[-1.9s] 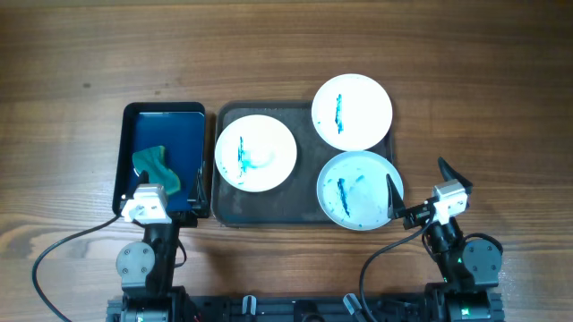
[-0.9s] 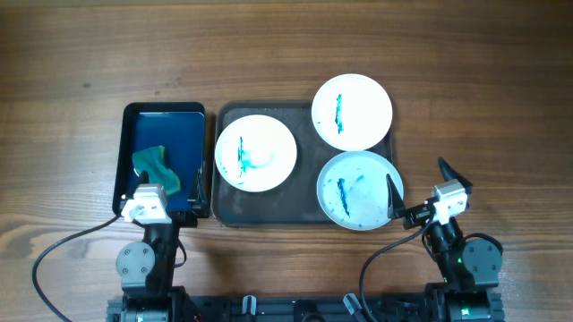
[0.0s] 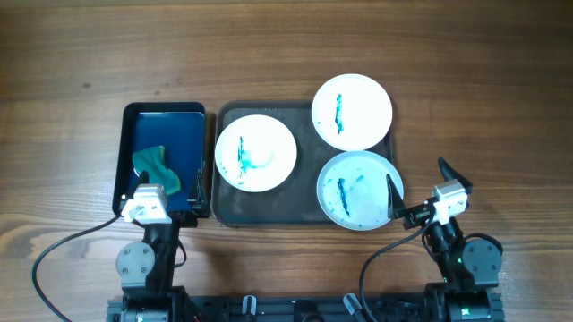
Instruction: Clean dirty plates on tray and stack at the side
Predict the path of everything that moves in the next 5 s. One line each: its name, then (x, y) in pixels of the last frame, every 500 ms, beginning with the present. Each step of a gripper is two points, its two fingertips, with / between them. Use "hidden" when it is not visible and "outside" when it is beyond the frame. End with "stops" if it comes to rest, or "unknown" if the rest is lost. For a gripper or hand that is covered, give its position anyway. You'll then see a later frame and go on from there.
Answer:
white plate with blue smear: (256, 153) (256, 153) (256, 153) (256, 153) (256, 153) (256, 153) (256, 153) (249, 148) (247, 147) stops
robot's left gripper: (147, 173)/(194, 171) (147, 173)/(194, 171) (146, 173)/(193, 171) (142, 170)/(190, 167) (149, 98)/(196, 91) (167, 111)/(203, 104) (161, 131)/(196, 118) (147, 152)/(179, 137) (154, 185)/(169, 174) (156, 169)/(175, 160) (152, 174)/(170, 164)
robot's right gripper: (390, 175)/(438, 159) (390, 175)/(438, 159) (390, 175)/(438, 159) (394, 169)/(444, 153) (370, 109)/(406, 98) (299, 126)/(326, 126) (285, 146)/(302, 147) (286, 149)/(286, 149) (284, 146)/(285, 146) stops

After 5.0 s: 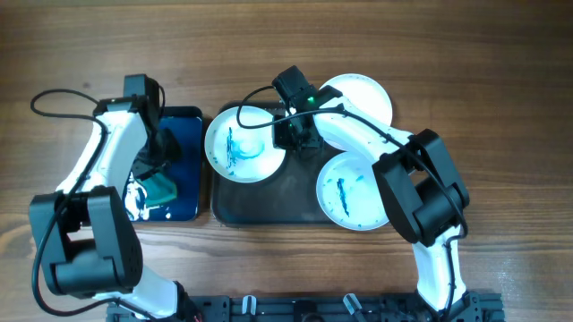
green sponge: (156, 181) (156, 183) (173, 149) (234, 142) (273, 147) (268, 141) (253, 131) (277, 150) (241, 148) (246, 151) (262, 148)
white plate with blue smear: (245, 145) (244, 144) (264, 140) (264, 143) (265, 140) (264, 138) (261, 137) stops
robot's left gripper: (152, 174)/(170, 164) (143, 186)/(160, 177) (161, 170)/(161, 170) (245, 128)/(245, 128) (281, 149)/(281, 149) (245, 139)/(245, 139) (244, 123)/(244, 123) (282, 146)/(282, 146) (234, 147)/(234, 147) (268, 139)/(268, 139) (276, 147)/(276, 147)
robot's right gripper: (282, 144)/(283, 144) (282, 143)/(283, 143) (293, 143)/(293, 143) (302, 142)/(302, 142) (300, 137)/(300, 137) stops

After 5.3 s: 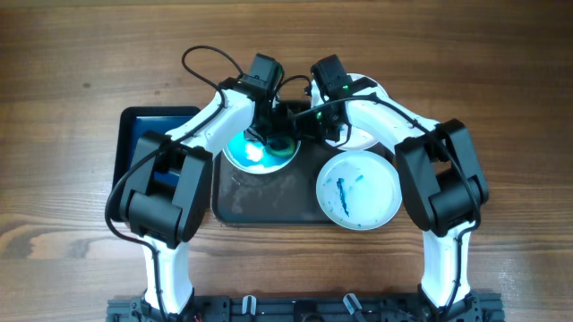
green sponge: (281, 141) (258, 121) (234, 100) (219, 86) (216, 85) (215, 85) (218, 83) (220, 81) (225, 81) (231, 83) (230, 83)
white plate with blue smear: (261, 139) (271, 137) (280, 135) (285, 128) (283, 127) (291, 133) (346, 135) (400, 138) (444, 140) stops
robot's left gripper: (279, 134)/(279, 134) (245, 149)/(245, 149) (217, 82)/(218, 82) (217, 82)/(217, 82) (212, 81)/(212, 81) (212, 81)/(212, 81) (210, 81)/(210, 81) (214, 80)/(214, 80) (226, 75)/(226, 75) stops
robot's right gripper: (297, 137)/(297, 137) (295, 140)/(295, 140) (307, 142)/(307, 143) (322, 124)/(323, 124) (314, 108)/(315, 108) (308, 138)/(308, 138) (480, 112)/(481, 112) (473, 165)/(474, 167) (426, 97)/(436, 101) (382, 112)/(390, 112) (392, 103)/(399, 101)

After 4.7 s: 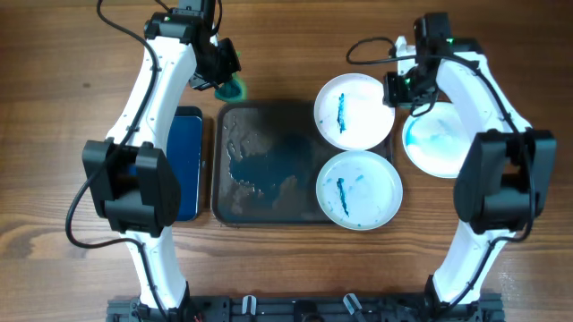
green sponge: (231, 83) (230, 83) (230, 84) (229, 87) (229, 93) (239, 122) (266, 148) (267, 148) (247, 150) (264, 148) (281, 145)
white plate with blue streak: (355, 112) (355, 112) (320, 115) (289, 128) (270, 146) (266, 143) (265, 142) stops
robot's left gripper: (229, 76)/(229, 76) (229, 76)/(229, 76) (228, 76)/(229, 76) (226, 84)/(226, 84) (228, 87)/(228, 87) (233, 105)/(233, 105) (266, 149)/(266, 149) (268, 123)/(268, 123) (284, 154)/(284, 154) (231, 147)/(231, 147) (278, 138)/(278, 138)
robot's right gripper: (386, 101)/(394, 101) (388, 107)/(394, 107) (386, 108)/(386, 108) (324, 136)/(324, 136) (305, 145)/(317, 147) (302, 148)/(302, 148) (302, 147)/(303, 147) stops

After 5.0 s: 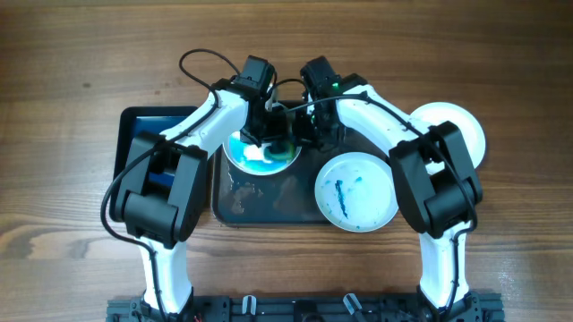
green sponge: (281, 145) (262, 149) (230, 115) (212, 98) (210, 97) (210, 96) (219, 90) (223, 87) stops
white plate with blue streak: (262, 140) (259, 143) (259, 143) (284, 131) (301, 107) (300, 117) (376, 100) (452, 137) (449, 137) stops
pale blue stained plate: (357, 191) (359, 192) (359, 192) (359, 192) (359, 192) (359, 192) (359, 192) (359, 192) (357, 191) (356, 191) (321, 174)
robot's left gripper: (278, 138)/(278, 138) (251, 152)/(251, 152) (215, 96)/(215, 96) (206, 94)/(207, 94) (205, 92)/(206, 92) (205, 92)/(206, 92) (219, 84)/(219, 84) stops
robot's right gripper: (299, 144)/(299, 144) (296, 147)/(297, 147) (292, 141)/(296, 142) (338, 114)/(338, 114) (324, 99)/(325, 99) (333, 112)/(334, 111) (444, 113)/(444, 114) (482, 153)/(490, 162) (413, 169)/(424, 176) (395, 191)/(399, 193) (388, 187)/(388, 187)

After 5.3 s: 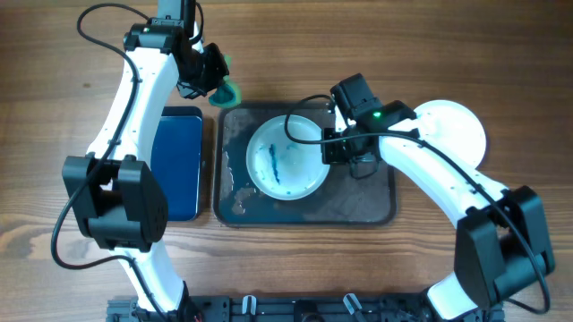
green sponge: (226, 88) (226, 87) (225, 87) (226, 91) (234, 106) (249, 125) (266, 147) (270, 159) (264, 148) (280, 141) (286, 148)
pale blue stained plate: (287, 157) (287, 160) (284, 161) (274, 154) (264, 145) (262, 143) (266, 142) (271, 143) (268, 142) stops
robot's left gripper: (221, 81)/(221, 81) (223, 82)/(223, 82) (221, 80)/(221, 80) (220, 82)/(221, 82) (247, 130)/(247, 130) (281, 148)/(281, 148) (247, 149)/(247, 149) (273, 133)/(273, 133) (295, 154)/(295, 154) (241, 132)/(241, 132) (285, 144)/(285, 144)
robot's right gripper: (329, 154)/(329, 154) (312, 158)/(321, 159) (323, 149)/(339, 150) (307, 145)/(309, 145) (301, 151)/(301, 151) (300, 150)/(301, 150) (298, 150)/(298, 150) (309, 143)/(310, 143) (305, 145)/(306, 146) stops

